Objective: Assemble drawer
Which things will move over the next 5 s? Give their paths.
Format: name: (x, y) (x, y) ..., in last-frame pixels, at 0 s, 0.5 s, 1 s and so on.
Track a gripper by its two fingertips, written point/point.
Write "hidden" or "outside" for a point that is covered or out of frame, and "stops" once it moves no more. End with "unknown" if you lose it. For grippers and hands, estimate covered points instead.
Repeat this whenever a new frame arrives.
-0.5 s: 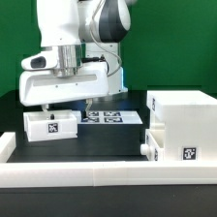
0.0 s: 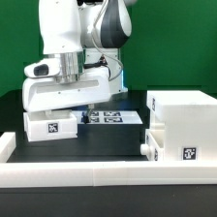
white drawer with knob: (51, 125) (54, 125) (56, 126) (70, 123) (83, 120) (94, 120) (104, 119) (115, 120) (122, 122) (123, 124) (124, 126)
gripper: (56, 128)/(83, 124) (65, 127)/(73, 125) (74, 125)/(76, 125) (99, 119)/(101, 119) (107, 117)/(108, 117) (98, 118)/(99, 117) (96, 118)/(97, 118) (99, 119)/(99, 118) (107, 121)/(107, 120) (107, 121)/(107, 121) (107, 124)/(107, 123)

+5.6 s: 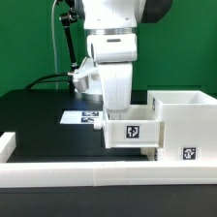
white drawer with knob: (131, 126) (131, 128) (134, 128) (137, 128) (148, 128) (150, 128) (150, 128) (150, 128) (150, 128) (153, 128) (165, 128)
gripper: (113, 123)/(112, 123) (114, 125)/(114, 124) (117, 124)/(117, 124) (119, 125)/(118, 124) (131, 126)/(131, 125) (133, 128)/(129, 122) (133, 113)/(127, 103) (109, 109)/(106, 98) (102, 120)/(98, 108) (108, 136)/(103, 121) (135, 135)/(128, 122)

